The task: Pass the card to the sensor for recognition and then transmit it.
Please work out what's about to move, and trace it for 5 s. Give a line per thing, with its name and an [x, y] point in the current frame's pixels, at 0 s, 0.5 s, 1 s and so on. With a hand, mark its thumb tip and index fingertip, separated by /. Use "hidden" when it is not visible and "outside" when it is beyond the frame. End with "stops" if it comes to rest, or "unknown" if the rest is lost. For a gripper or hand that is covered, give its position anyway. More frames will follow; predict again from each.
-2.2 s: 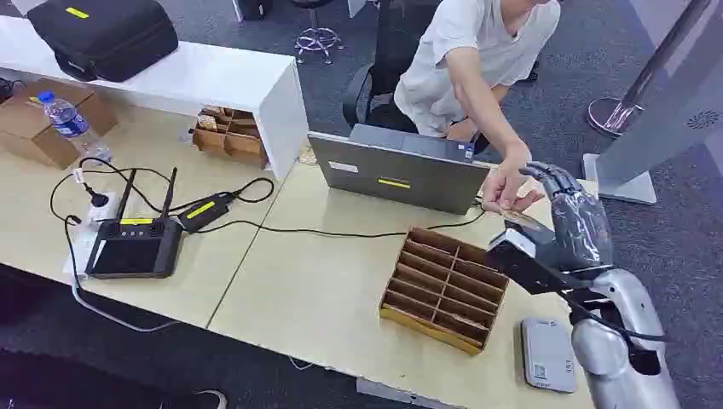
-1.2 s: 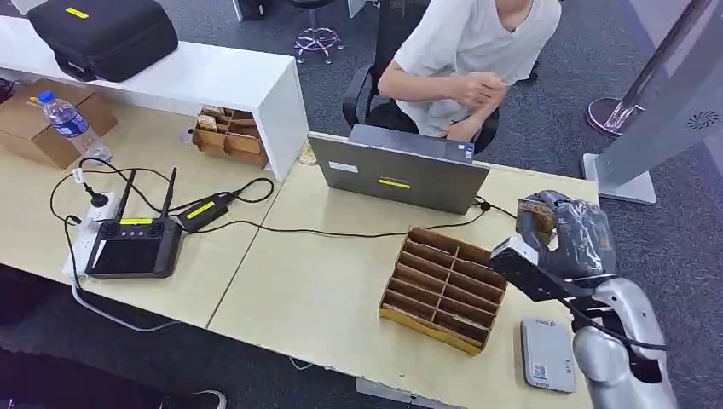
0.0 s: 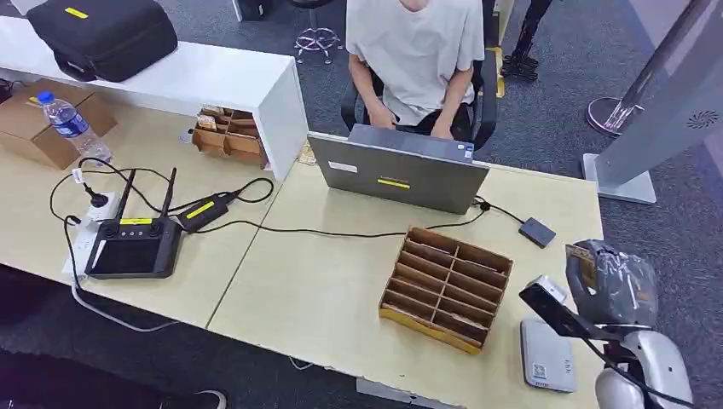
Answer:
tan printed card: [581, 262] [578, 281] [570, 304] [563, 315] [555, 316] [547, 295] [555, 226] [542, 169] [524, 123] [492, 120] [390, 129]
grey card reader: [548, 355] [548, 355] [548, 355] [547, 355] [543, 356] [532, 358] stops
five-fingered robot hand: [572, 260]/[575, 245] [571, 278]/[573, 263] [562, 301]/[564, 286] [555, 313]/[557, 297] [549, 314]/[551, 299] [540, 293]/[543, 277] [545, 226]/[549, 211] [534, 174]/[535, 157] [524, 136]/[523, 111] [516, 155]/[515, 94] [498, 184]/[502, 111]
human hand on the right: [433, 129]/[434, 139] [328, 106]/[320, 123] [334, 101]/[327, 113] [384, 115]/[381, 124] [446, 136]/[448, 144] [451, 128]/[451, 138] [486, 102]/[476, 120] [508, 108]/[499, 133] [522, 113]/[513, 141] [499, 114]/[493, 131] [397, 123]/[390, 133]

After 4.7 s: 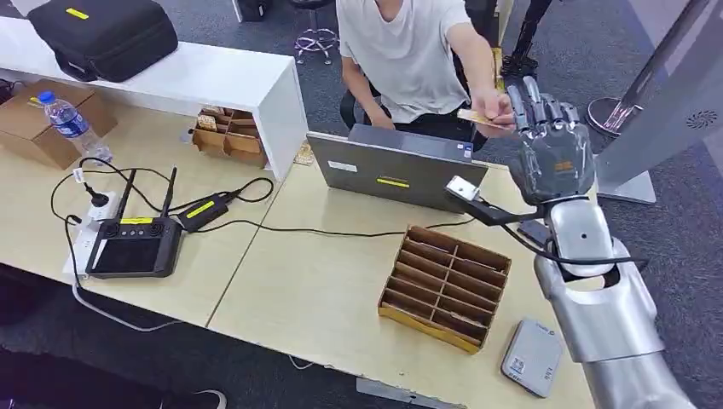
tan printed card: [479, 119] [331, 137] [303, 143] [304, 148] stops
tan printed card: [462, 323] [462, 323] [462, 323] [462, 323] [462, 323] [462, 323] [462, 323] [463, 322] [467, 320] [474, 317] [479, 315]
five-fingered robot hand: [513, 163]/[512, 87] [487, 198]/[496, 127] [482, 250]/[496, 181] [482, 307]/[499, 240] [472, 349]/[488, 283] [453, 361]/[462, 294] [441, 358]/[449, 291] [445, 352]/[451, 285] [466, 341]/[475, 276] [479, 326]/[480, 296] [484, 319]/[481, 306]
human hand on the right: [490, 114]/[485, 127] [335, 129]/[327, 137] [319, 126]/[310, 128] [337, 118]/[326, 115] [381, 120]/[375, 120] [433, 131]/[435, 140] stops

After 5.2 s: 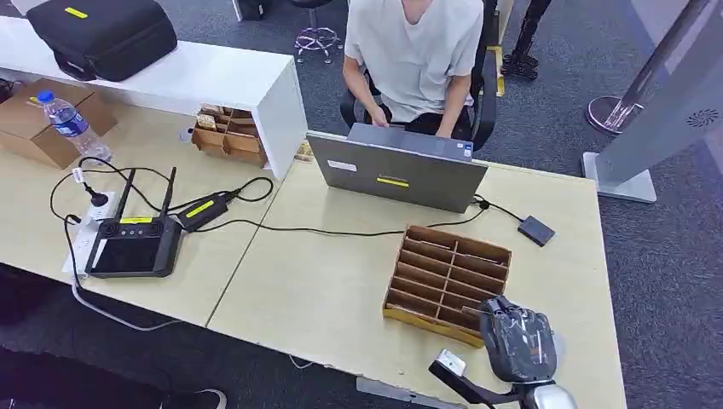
tan printed card: [479, 314] [479, 313] [481, 294] [488, 249] [498, 184] [509, 139] [393, 99] [317, 135] [307, 148] stops
five-fingered robot hand: [485, 319]/[482, 305] [485, 316]/[482, 304] [491, 297]/[488, 285] [500, 254]/[498, 242] [510, 188]/[508, 174] [515, 143]/[516, 124] [509, 155]/[523, 90] [552, 162]/[572, 93] [601, 162]/[622, 110] outside outside
human hand on the right: [436, 132]/[438, 141] [436, 132]/[438, 141] [436, 132]/[438, 141] [439, 129]/[441, 138] [459, 123]/[458, 133] [499, 119]/[493, 135] [402, 100]/[397, 109] [327, 130]/[320, 129] [316, 138]/[306, 136] [351, 136]/[344, 136] [437, 131]/[438, 140]

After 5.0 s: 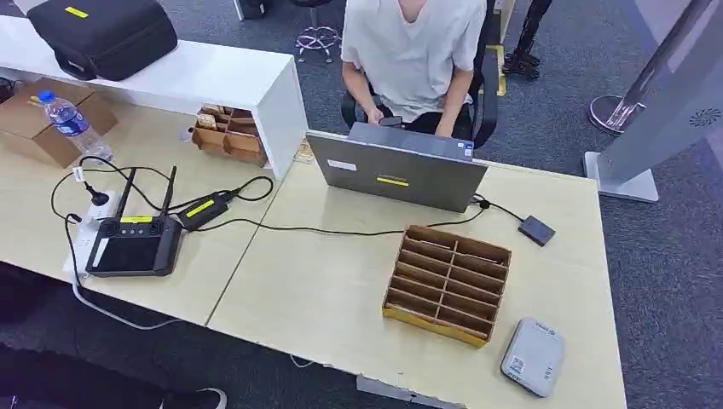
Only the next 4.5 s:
human hand on the right: [437, 131]/[438, 140] [444, 133]/[446, 142] [451, 135]/[453, 144] [455, 136]/[458, 145] [456, 137]/[458, 146] [456, 139]/[459, 148] [442, 131]/[442, 140] [441, 131]/[442, 140] [451, 138]/[453, 147] [450, 137]/[452, 146]

